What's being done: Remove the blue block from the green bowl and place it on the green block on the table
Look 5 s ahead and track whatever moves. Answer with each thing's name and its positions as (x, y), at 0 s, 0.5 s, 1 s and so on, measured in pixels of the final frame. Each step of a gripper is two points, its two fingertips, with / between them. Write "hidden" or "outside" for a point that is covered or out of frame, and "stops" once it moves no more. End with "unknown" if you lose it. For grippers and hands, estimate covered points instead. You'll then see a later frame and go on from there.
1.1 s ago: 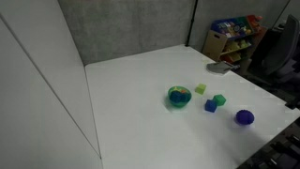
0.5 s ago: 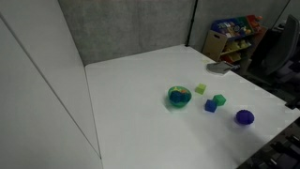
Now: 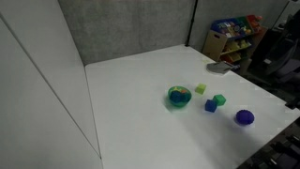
dark blue block: (176, 97) (176, 97) (176, 97) (176, 97) (176, 97) (176, 97) (176, 97) (176, 97) (176, 97) (176, 97) (180, 89)
gripper: (265, 61)/(260, 69) (234, 63)/(227, 69) (209, 73)/(201, 77) (196, 82)/(188, 86) (189, 87)/(181, 90) (187, 89)/(179, 92) (184, 91)/(176, 95) (181, 91)/(173, 95) (180, 93)/(173, 97) (177, 94)/(173, 96) (177, 86)/(172, 88)

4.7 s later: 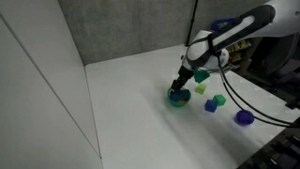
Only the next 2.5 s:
dark blue block: (176, 96) (182, 83) (209, 78) (220, 81) (220, 88) (220, 94)
gripper: (177, 92)/(172, 94) (183, 79)/(178, 81) (210, 73)/(205, 74) (229, 78)/(224, 80) (235, 77)/(227, 82) (243, 69)/(236, 74)

